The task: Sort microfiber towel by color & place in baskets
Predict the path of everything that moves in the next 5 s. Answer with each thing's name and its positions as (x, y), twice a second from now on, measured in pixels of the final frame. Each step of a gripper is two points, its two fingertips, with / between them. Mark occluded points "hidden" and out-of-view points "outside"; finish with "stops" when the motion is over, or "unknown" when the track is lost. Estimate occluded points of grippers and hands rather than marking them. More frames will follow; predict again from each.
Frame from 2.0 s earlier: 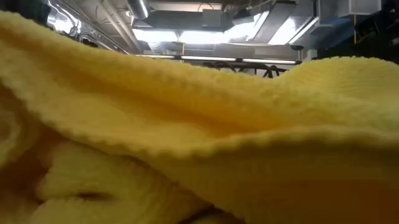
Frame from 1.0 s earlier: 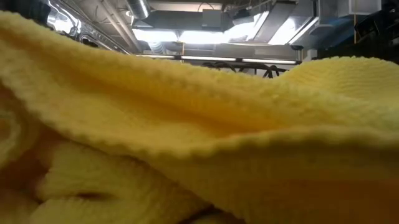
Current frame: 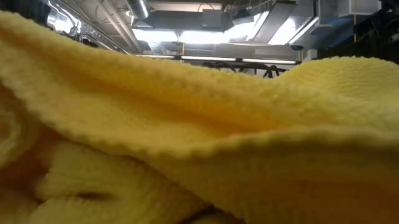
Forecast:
yellow microfiber towel: hidden hidden hidden hidden hidden hidden hidden (295, 67) (287, 45) (311, 29) (298, 51)
robot's right gripper: (317, 62)/(308, 69) (319, 32)/(310, 46) (307, 59)/(305, 68) (305, 100)/(306, 103) (307, 114)/(308, 115) (309, 120)/(309, 120) (297, 98)/(297, 98) (282, 38)/(282, 38) outside outside (282, 17)/(283, 17)

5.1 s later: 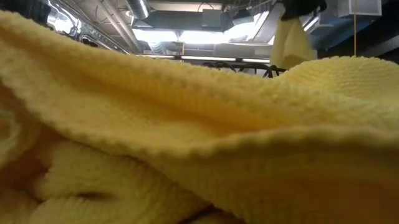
yellow microfiber towel: (293, 57) (292, 69) (292, 80) (292, 83) hidden hidden hidden hidden hidden hidden hidden
robot's right gripper: (280, 25)/(280, 25) (276, 58)/(276, 58) (282, 69)/(283, 69) (282, 70)/(284, 69) (278, 65)/(284, 64) (256, 35)/(258, 43) (232, 59)/(235, 64) (223, 94)/(227, 97) (216, 97)/(221, 99) (216, 106)/(223, 107) (221, 114)/(227, 115)

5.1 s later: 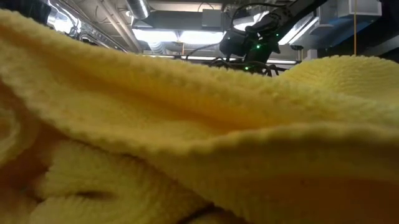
orange microfiber towel: hidden hidden hidden hidden (221, 51) (224, 32) (231, 42) (219, 52) (217, 55) (228, 70) (236, 81)
robot's right gripper: (221, 115)/(227, 116) (224, 121)/(226, 121) (224, 110)/(224, 110) (227, 76)/(227, 76) (223, 5)/(223, 6) outside (222, 4)/(222, 5) (218, 32)/(218, 33) (219, 33)/(219, 33) (221, 39)/(219, 39) (224, 32)/(221, 32)

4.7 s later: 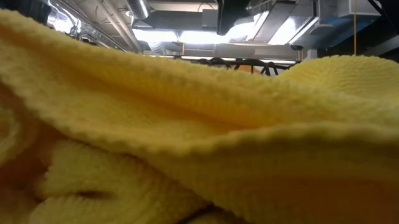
robot's left gripper: (96, 46)/(87, 43) (100, 48)/(92, 44) (101, 48)/(94, 44) (107, 45)/(105, 40) (109, 49)/(109, 43) (117, 50)/(118, 44) (135, 60)/(139, 56) (131, 95)/(137, 93) (124, 108)/(130, 107) (124, 115)/(129, 114) (136, 100)/(136, 100)
robot's right gripper: (222, 39)/(219, 38) (229, 17)/(227, 19) outside outside (263, 2)/(263, 6) (260, 37)/(260, 41) (250, 59)/(250, 64) (254, 71)/(254, 76) (252, 73)/(253, 77) stops

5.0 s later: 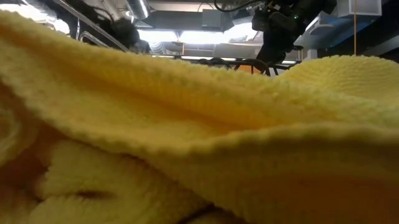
blue microfiber towel: hidden (145, 57) (150, 43) (144, 30) (139, 29) (138, 35) (138, 45) (148, 58) hidden hidden hidden
robot's left gripper: (136, 100)/(136, 100) (152, 36)/(152, 36) outside outside outside outside (147, 13)/(147, 13) (157, 32)/(157, 32) (156, 62)/(156, 62) (123, 98)/(123, 98) (109, 106)/(109, 106)

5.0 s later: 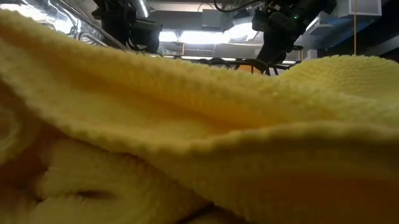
robot's left gripper: (109, 106)/(109, 106) (109, 105)/(110, 106) (108, 105)/(108, 107) (109, 98)/(109, 99) (148, 83)/(152, 83) (147, 100)/(154, 99) (151, 120)/(159, 119) (152, 131)/(160, 130) (153, 132)/(157, 131) (158, 117)/(158, 117) (163, 70)/(163, 69)

